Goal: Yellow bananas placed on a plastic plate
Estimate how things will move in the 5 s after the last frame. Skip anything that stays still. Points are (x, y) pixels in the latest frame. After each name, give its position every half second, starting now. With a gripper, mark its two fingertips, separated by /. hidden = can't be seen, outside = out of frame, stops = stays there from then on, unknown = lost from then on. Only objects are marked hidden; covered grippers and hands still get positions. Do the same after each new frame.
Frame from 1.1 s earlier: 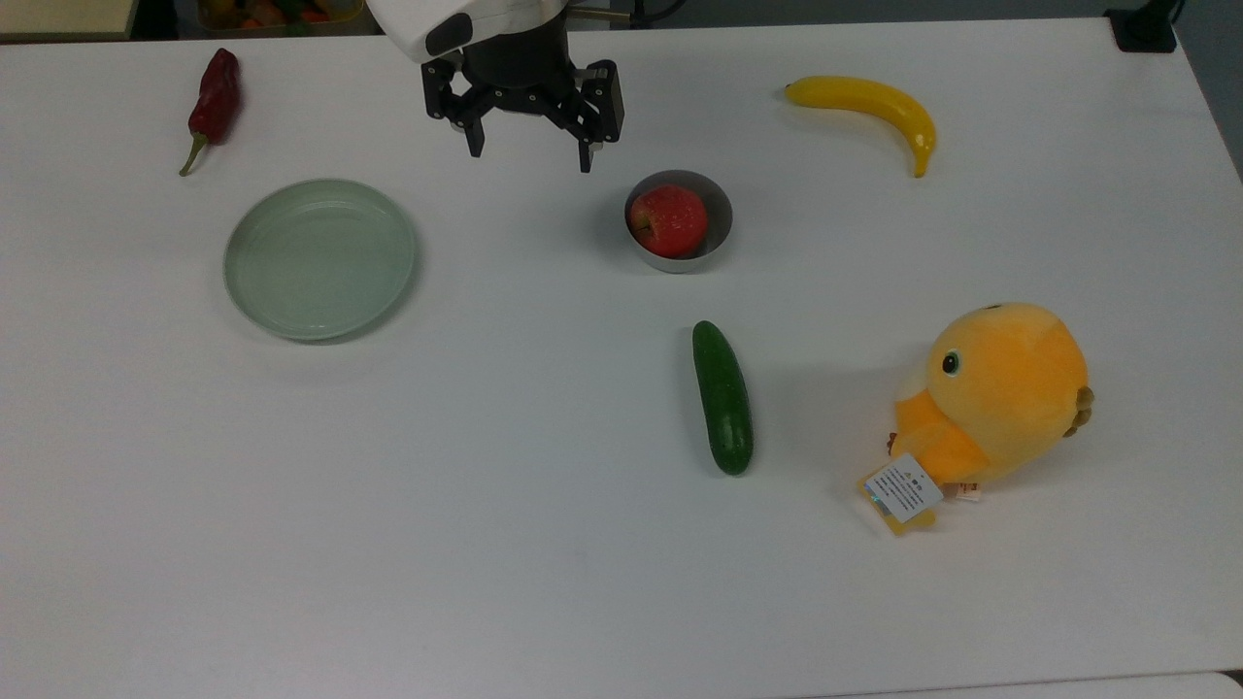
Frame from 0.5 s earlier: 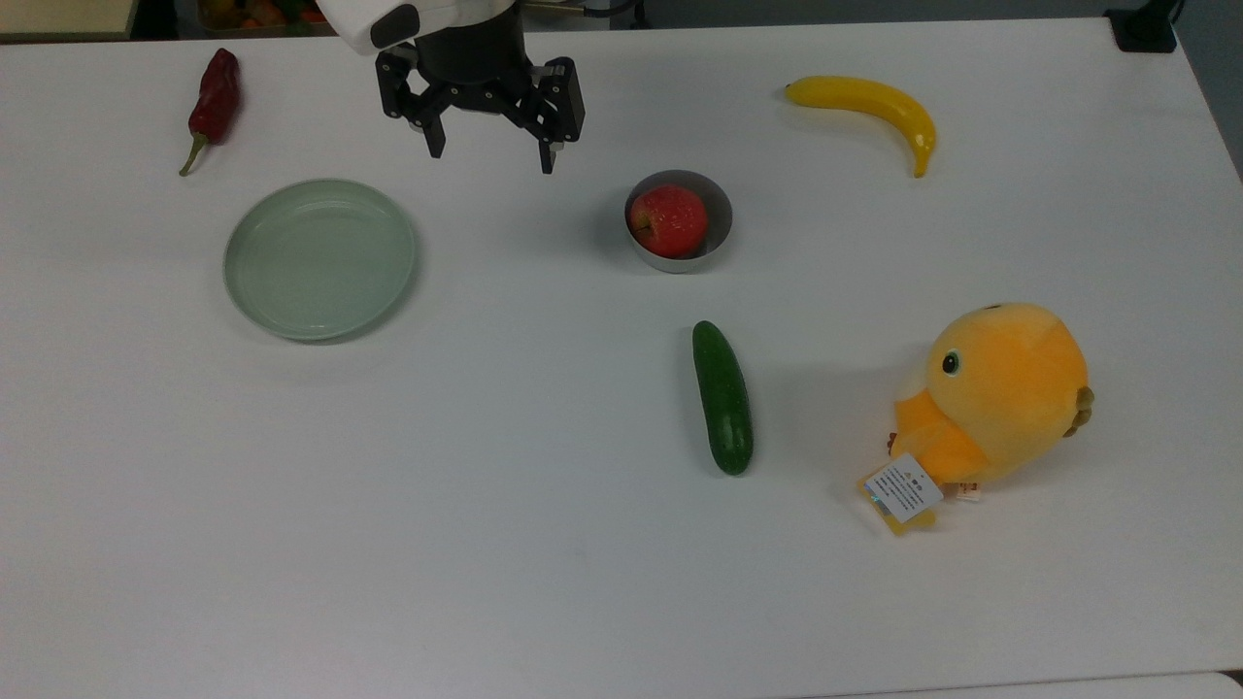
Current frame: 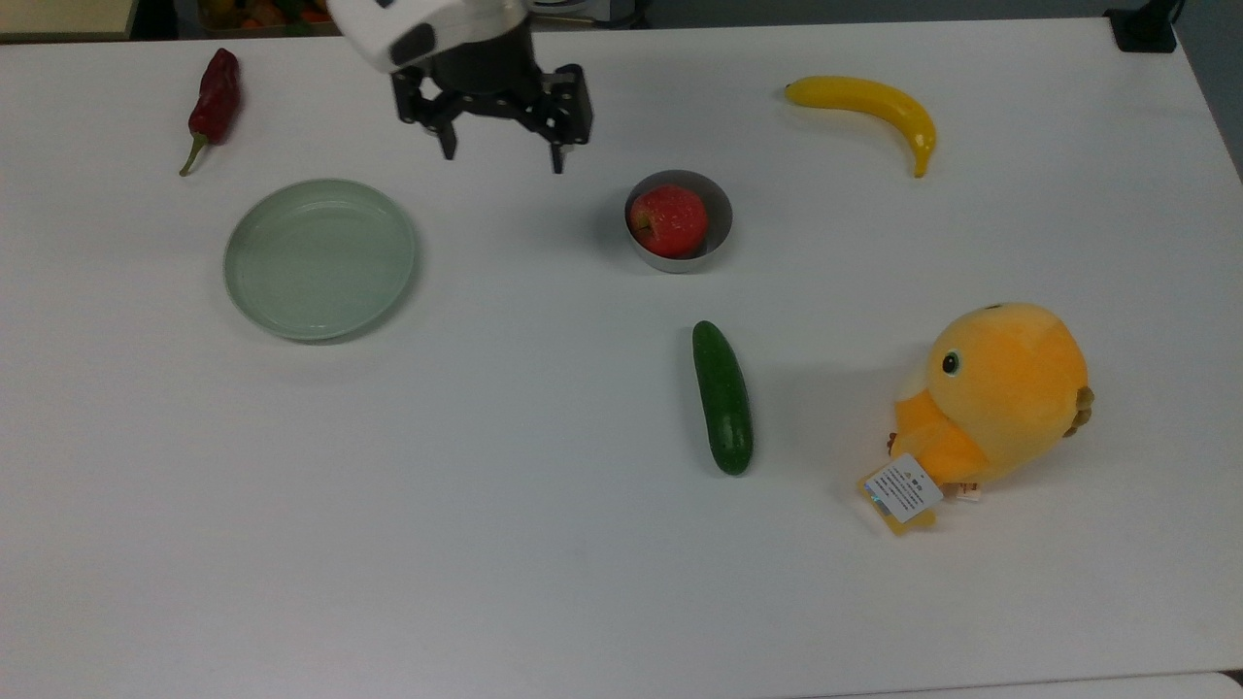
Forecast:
yellow banana: (872, 107) (872, 107) (872, 107) (872, 107) (872, 107) (872, 107) (871, 108) (865, 109) (779, 135) (545, 180) (400, 214)
gripper: (459, 151)/(558, 163) (653, 120)/(748, 110) (828, 63)/(899, 27) (859, 58)/(903, 7) (864, 100)/(898, 49) (854, 113)/(881, 65) (855, 110)/(867, 86) (863, 109)/(871, 95) (785, 112)/(804, 103) (528, 160)/(556, 160) (412, 185)/(438, 190)

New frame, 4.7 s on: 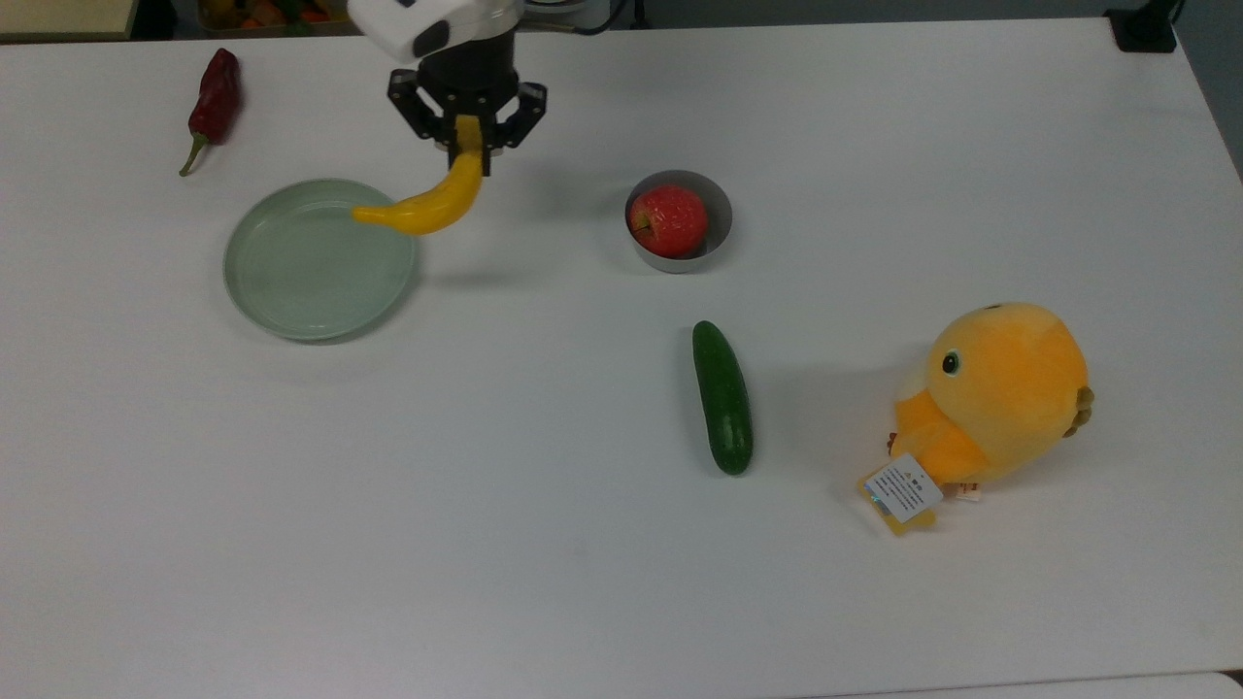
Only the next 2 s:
yellow banana: (439, 188) (372, 232) (352, 259) (344, 267) (340, 264)
gripper: (453, 167)/(480, 169) (385, 209)/(410, 214) (355, 215)/(401, 225) (328, 192)/(414, 214) (435, 112)/(534, 124)

